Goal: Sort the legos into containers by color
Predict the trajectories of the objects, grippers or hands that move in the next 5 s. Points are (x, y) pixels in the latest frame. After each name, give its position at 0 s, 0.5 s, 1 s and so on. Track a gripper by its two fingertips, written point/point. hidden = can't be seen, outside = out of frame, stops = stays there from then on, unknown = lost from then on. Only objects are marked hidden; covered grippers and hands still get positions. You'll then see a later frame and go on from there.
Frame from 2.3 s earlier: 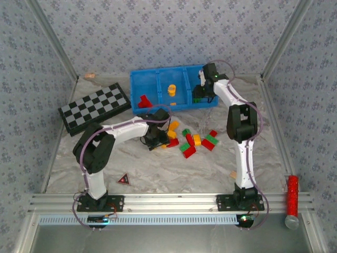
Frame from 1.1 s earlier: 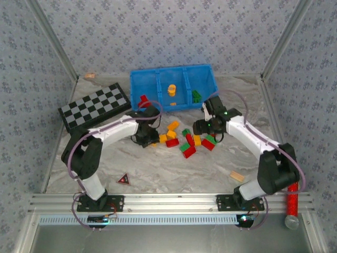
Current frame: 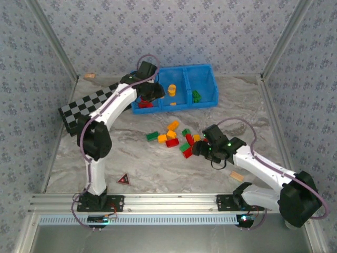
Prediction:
small yellow lego brick: (162, 96) (176, 96) (179, 99) stops
long green lego brick: hidden hidden hidden (212, 140) (212, 140) (211, 140) (211, 140) hidden hidden (204, 95) (203, 96)
robot's left gripper: (157, 97)/(162, 95) (172, 95)/(177, 94) (174, 100)/(179, 98) (173, 103)/(181, 100) (173, 103)/(181, 100) (169, 96)/(179, 95) (158, 122)/(168, 125) (172, 142)/(181, 148) (178, 147)/(186, 155) (183, 147)/(190, 155) (184, 149)/(190, 156)
robot's right gripper: (195, 151)/(208, 156) (199, 147)/(212, 154) (210, 135)/(223, 142) (207, 137)/(221, 145) (206, 136)/(218, 143) (208, 137)/(217, 142) (212, 137)/(222, 140) (217, 101)/(228, 103) (207, 88)/(217, 88) (201, 92)/(210, 92) (199, 93)/(210, 93)

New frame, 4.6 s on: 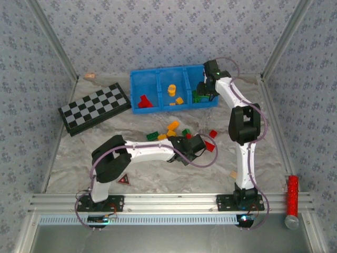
red lego brick: hidden hidden hidden hidden hidden (152, 94) (151, 98) (150, 102) stops
robot's left gripper: (183, 148)/(189, 156) (184, 149)/(189, 156) (187, 151)/(190, 154) (187, 153)/(189, 155) (176, 129)/(179, 131) (147, 98)/(149, 98) (147, 97)/(149, 97) (143, 100)/(150, 100) (140, 97)/(150, 96) (134, 81)/(146, 80) (126, 82)/(138, 81)
robot's right gripper: (201, 93)/(210, 93) (199, 93)/(210, 93) (199, 90)/(212, 91) (201, 86)/(215, 87) (202, 95)/(216, 96) (198, 131)/(212, 133) (190, 149)/(205, 152) (187, 152)/(203, 155) (184, 150)/(199, 156) (183, 148)/(197, 155) (183, 147)/(194, 152)

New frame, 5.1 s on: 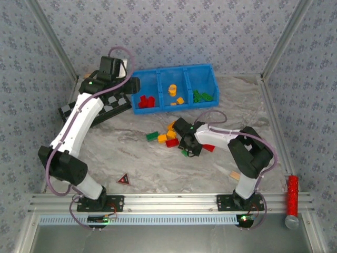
green lego brick: (186, 152) (190, 157) (209, 139) (211, 105) (209, 98) (206, 99) stops
robot's left gripper: (124, 85)/(136, 84) (119, 110)/(132, 110) (131, 130)/(144, 132) (135, 139)/(148, 141) (142, 137)/(154, 140) (145, 133)/(158, 137) (152, 126)/(164, 131) (160, 120)/(172, 125) (165, 122)/(176, 128) (169, 124)/(179, 129) (171, 126)/(177, 129)
robot's right gripper: (185, 148)/(194, 152) (188, 152)/(194, 153) (205, 132)/(211, 132) (211, 96)/(216, 96) (203, 87)/(208, 87) (199, 91)/(204, 90) (198, 94)/(206, 93) (198, 89)/(210, 88) (207, 107)/(221, 106) (214, 130)/(230, 132) (216, 135)/(231, 138)

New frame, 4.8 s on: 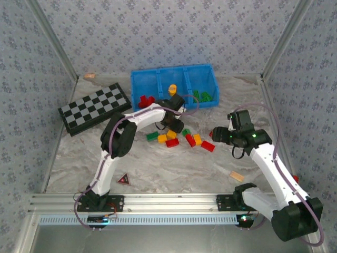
robot's left gripper: (170, 125)/(178, 130) (172, 127)/(176, 129) (174, 113)/(178, 115) (173, 89)/(178, 90) (173, 90)/(177, 91) (173, 95)/(178, 95) (172, 96)/(178, 97) (171, 96)/(180, 97) (171, 85)/(181, 87) (164, 79)/(175, 81) (146, 95)/(158, 96)
robot's right gripper: (216, 135)/(231, 137) (215, 135)/(231, 138) (210, 132)/(224, 135) (201, 133)/(214, 134) (196, 129)/(210, 129) (189, 129)/(203, 128) (185, 127)/(198, 126) (181, 130)/(193, 128) (179, 133)/(187, 131) (181, 132)/(186, 131) (187, 126)/(192, 125)

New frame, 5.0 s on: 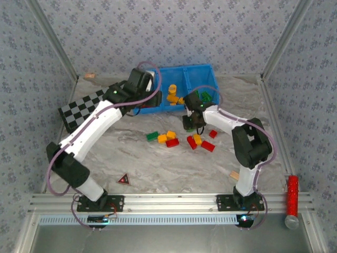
small green lego brick: (190, 129) (204, 98) (204, 93) (202, 94) stops
narrow red lego brick: (192, 142) (192, 142) (192, 142) (192, 142) (192, 142) (191, 143) (189, 143) (179, 126) (160, 94) (154, 91) (152, 95)
robot's left gripper: (146, 95)/(158, 97) (153, 128)/(165, 127) (169, 138)/(180, 136) (180, 141)/(191, 138) (186, 141)/(197, 138) (184, 144)/(195, 141) (186, 143)/(191, 142) (179, 130)/(182, 129) (157, 89)/(161, 88) (151, 89)/(154, 87) (149, 96)/(152, 95)
robot's right gripper: (187, 126)/(192, 125) (201, 94)/(206, 94) (201, 87)/(206, 87) (201, 90)/(207, 90) (199, 91)/(208, 90) (202, 88)/(211, 87) (205, 94)/(214, 94) (207, 107)/(216, 107) (205, 117)/(214, 117) (196, 128)/(207, 127) (196, 129)/(206, 128)

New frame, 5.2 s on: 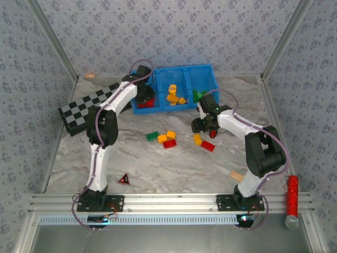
yellow lego brick: (197, 140) (197, 140) (197, 140) (197, 137) (198, 134) (195, 123) (185, 100) (179, 100) stops
robot's left gripper: (147, 101)/(150, 99) (145, 97)/(149, 94) (145, 95)/(152, 90) (143, 85)/(151, 79) (139, 77)/(147, 71) (123, 109)/(135, 106) (133, 142)/(145, 139) (143, 152)/(156, 148) (154, 148)/(166, 144) (160, 147)/(173, 143) (163, 147)/(175, 144)
robot's right gripper: (195, 129)/(206, 128) (195, 130)/(206, 129) (195, 132)/(206, 130) (192, 138)/(202, 135) (195, 137)/(201, 136) (192, 119)/(197, 117) (179, 96)/(184, 94) (173, 97)/(178, 95) (172, 98)/(179, 95) (177, 94)/(185, 90) (190, 91)/(199, 88)

